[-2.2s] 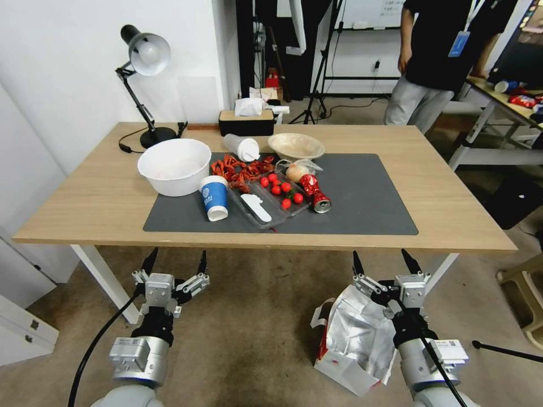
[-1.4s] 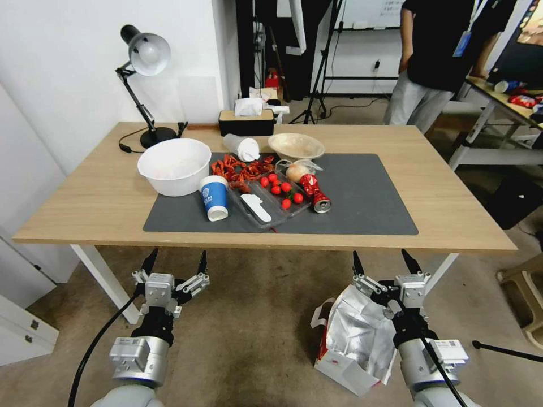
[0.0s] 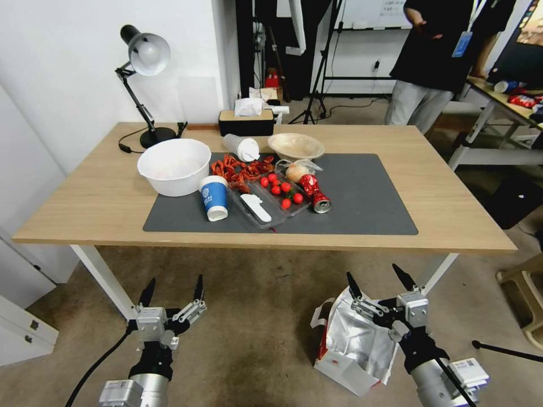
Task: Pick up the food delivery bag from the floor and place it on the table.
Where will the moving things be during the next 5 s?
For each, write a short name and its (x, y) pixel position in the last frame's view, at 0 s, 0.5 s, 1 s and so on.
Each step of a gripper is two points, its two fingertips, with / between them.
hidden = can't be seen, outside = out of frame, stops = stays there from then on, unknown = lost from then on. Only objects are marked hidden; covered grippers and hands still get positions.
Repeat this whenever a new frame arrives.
white and red food delivery bag: (356, 341) (356, 341) (357, 340) (359, 338) (361, 335) (362, 333) (363, 331) (365, 329) (367, 327) (368, 325) (370, 323)

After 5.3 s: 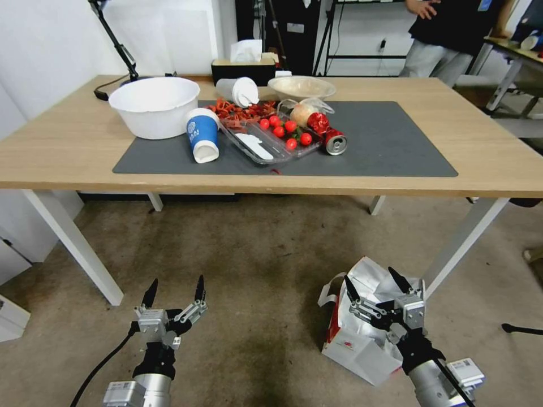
white and red food delivery bag: (372, 321) (374, 319) (376, 316) (378, 314) (381, 311) (383, 309) (387, 305) (390, 302) stops
robot's right gripper: (389, 269)/(347, 277) (389, 269)/(347, 277) (389, 269)/(347, 277) (390, 268)/(348, 276) (391, 269)/(349, 277) (392, 270)/(350, 277) (393, 269)/(351, 277) (392, 269)/(350, 277) (392, 269)/(350, 277) (419, 254)/(373, 259) (498, 266)/(441, 265)

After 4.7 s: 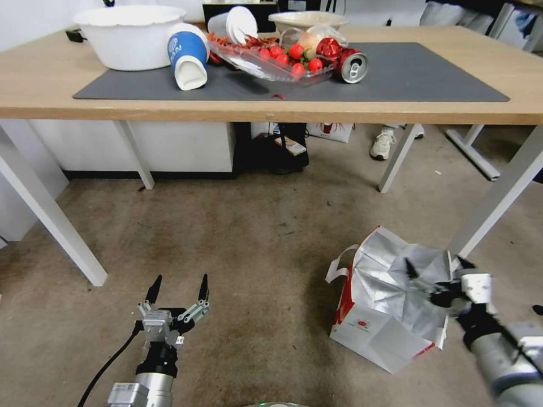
white and red food delivery bag: (391, 300) (391, 300) (391, 300) (391, 300) (391, 300) (393, 302) (392, 301) (393, 300) (381, 298) (369, 315) (366, 333)
robot's left gripper: (163, 276)/(207, 275) (164, 277)/(208, 276) (165, 278)/(208, 277) (165, 281)/(208, 279) (164, 282)/(207, 281) (163, 282)/(206, 281) (160, 281)/(204, 278) (158, 281)/(202, 278) (155, 279)/(200, 275) (150, 276)/(195, 270) (151, 272)/(197, 268)
robot's right gripper: (454, 257)/(404, 259) (506, 268)/(449, 266) (494, 273)/(444, 272) (479, 288)/(434, 286) (466, 293)/(423, 291) (457, 296)/(422, 294) (447, 293)/(433, 293) (440, 291)/(440, 291) (402, 261)/(402, 261) (372, 251)/(372, 251) (363, 276)/(363, 276)

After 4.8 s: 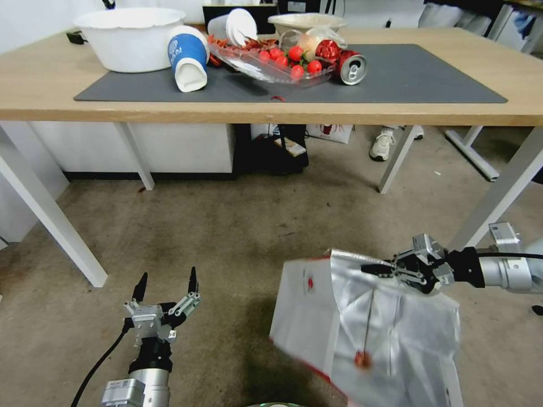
robot's left gripper: (149, 273)/(195, 268) (152, 272)/(199, 268) (156, 271)/(203, 268) (161, 269)/(206, 267) (161, 268)/(207, 266) (165, 268)/(212, 268) stops
robot's right gripper: (364, 271)/(364, 271) (363, 276)/(363, 276) (361, 277)/(361, 277) stops

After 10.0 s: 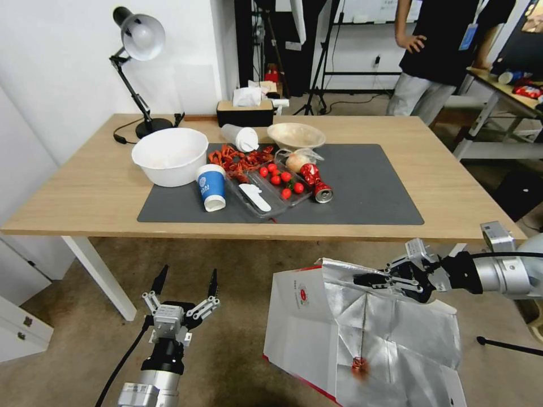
white and red food delivery bag: (363, 340) (363, 340) (362, 340) (361, 340) (357, 325) (341, 280) (348, 232) (373, 193) (399, 154) (396, 146) (390, 130)
robot's right gripper: (357, 282)/(357, 283) (357, 282)/(357, 282) (357, 282)/(357, 282) (356, 282)/(356, 282) (354, 279)/(354, 279) (353, 215)/(353, 215) (374, 139)/(374, 139) (450, 98)/(450, 98) (452, 114)/(452, 114) (429, 112)/(429, 112) (431, 95)/(431, 94)

